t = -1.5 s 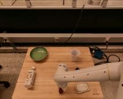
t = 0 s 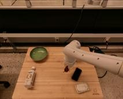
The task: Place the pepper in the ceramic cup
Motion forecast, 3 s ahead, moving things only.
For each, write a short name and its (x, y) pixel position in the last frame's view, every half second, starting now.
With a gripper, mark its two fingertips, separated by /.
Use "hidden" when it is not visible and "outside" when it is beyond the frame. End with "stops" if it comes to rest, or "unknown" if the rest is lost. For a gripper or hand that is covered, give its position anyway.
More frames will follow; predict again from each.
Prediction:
red chili pepper: (68, 67) (73, 60) (77, 56) (78, 51) (78, 50) (76, 50) (74, 51)
robot's right gripper: (69, 68)/(68, 67) (73, 62)/(72, 61) (76, 57)/(76, 56) (77, 53)/(77, 52) (78, 54)/(75, 48) (78, 56)/(71, 46) (79, 56)/(73, 46)

